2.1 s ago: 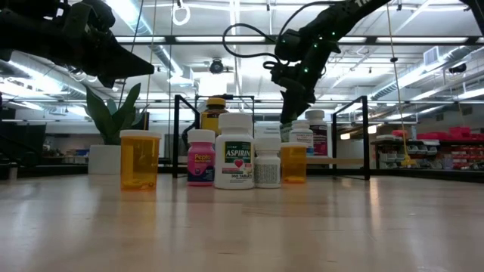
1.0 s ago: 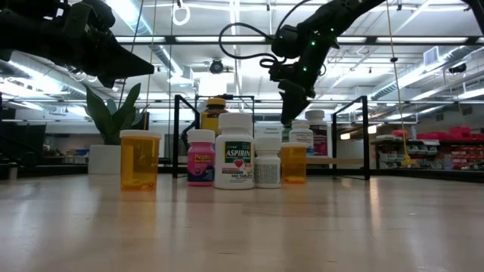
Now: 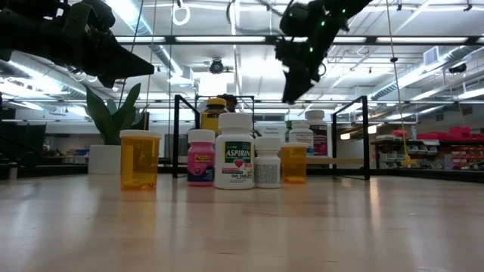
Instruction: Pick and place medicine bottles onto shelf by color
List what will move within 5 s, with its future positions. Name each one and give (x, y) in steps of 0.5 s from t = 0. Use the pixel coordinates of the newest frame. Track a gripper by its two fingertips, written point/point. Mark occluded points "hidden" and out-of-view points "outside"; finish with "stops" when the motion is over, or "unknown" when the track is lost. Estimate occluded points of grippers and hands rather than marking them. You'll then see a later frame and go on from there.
white aspirin bottle: (234, 151) (234, 151) (234, 151) (234, 151) (234, 151) (234, 151) (234, 151) (234, 151) (235, 147) (241, 120) (258, 76)
robot's right gripper: (282, 102)/(289, 103) (254, 62)/(257, 72) (244, 40)/(245, 55) (266, 57)/(264, 69) (242, 69)/(239, 83) (233, 74)/(230, 90) (230, 77)/(223, 95) (228, 118)/(222, 126) (235, 125)/(230, 129) (238, 97)/(235, 106) (260, 46)/(256, 59)

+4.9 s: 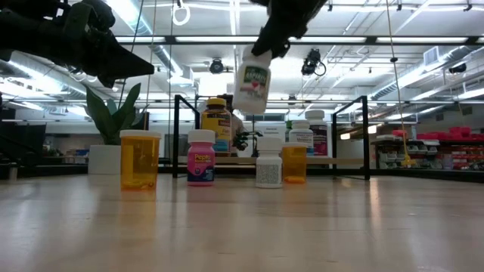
white aspirin bottle: (253, 79) (281, 60) (299, 74) (314, 88) (328, 99) (338, 105) (348, 111) (349, 121) (341, 128) (335, 130) (332, 133)
robot's right gripper: (255, 55)/(251, 67) (282, 36)/(278, 49) (297, 52)/(303, 63) (306, 66)/(319, 75) (326, 84)/(344, 90) (341, 91)/(360, 93) (341, 91)/(360, 94) (339, 102)/(359, 102) (330, 116)/(350, 114) (324, 116)/(344, 114) (322, 116)/(342, 115)

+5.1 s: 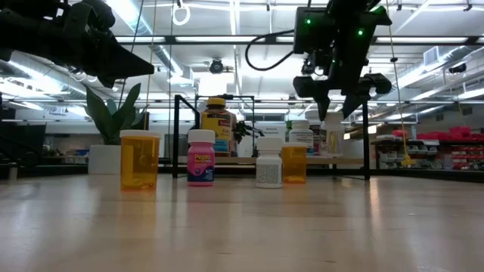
robot's right gripper: (322, 119)/(342, 118) (321, 123)/(341, 121) (320, 124)/(344, 122) (320, 125)/(343, 122) (320, 107)/(343, 107) (296, 67)/(314, 75) (252, 36)/(261, 50) (235, 55)/(238, 68) (224, 53)/(226, 65) (238, 55)/(236, 68) (222, 72)/(220, 85)

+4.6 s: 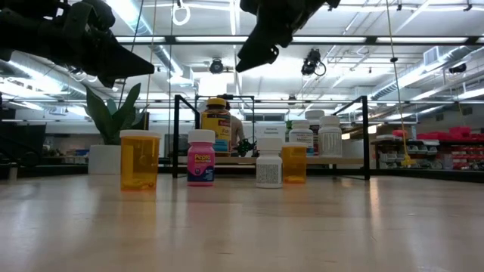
pink Pepto bottle: (201, 158) (201, 158) (201, 158) (201, 158) (201, 158) (202, 158) (204, 157) (205, 148) (214, 127) (227, 113) (241, 121)
robot's right gripper: (240, 56)/(238, 70) (213, 80)/(211, 91) (183, 65)/(183, 78) (181, 89)/(179, 100) (196, 137)/(194, 138) (202, 145)/(202, 146) (205, 147)/(206, 148) (207, 134)/(208, 136) (215, 118)/(216, 122) (229, 103)/(230, 106) (241, 110)/(243, 113)

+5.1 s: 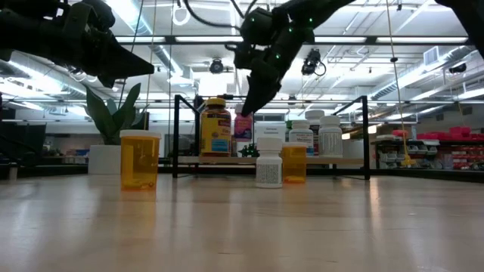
pink Pepto bottle: (244, 123) (245, 135) (244, 139) stops
robot's right gripper: (243, 114)/(245, 116) (245, 126)/(248, 128) (243, 130)/(247, 132) (248, 131)/(252, 133) (246, 97)/(246, 109) (251, 108)/(248, 123) (267, 144)/(262, 149) (266, 148)/(262, 150) (266, 148)/(263, 150) (262, 131)/(259, 135) (259, 118)/(258, 123)

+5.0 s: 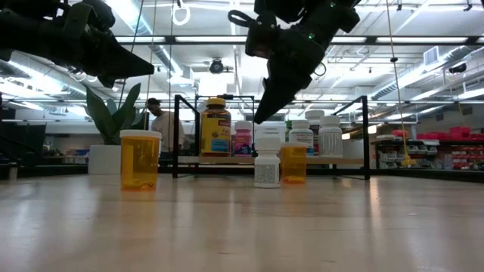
small white bottle: (267, 162) (267, 162) (268, 162) (268, 162) (264, 154) (254, 121) (252, 96) (259, 83) (258, 81) (251, 112) hidden
robot's right gripper: (259, 118)/(258, 123) (255, 122)/(254, 129) (262, 151)/(260, 154) (264, 158)/(262, 159) (262, 154)/(262, 156) (248, 113)/(249, 117) (246, 88)/(247, 93) (254, 80)/(256, 84) (255, 78)/(258, 81) (246, 101)/(249, 104) (240, 133)/(244, 135)

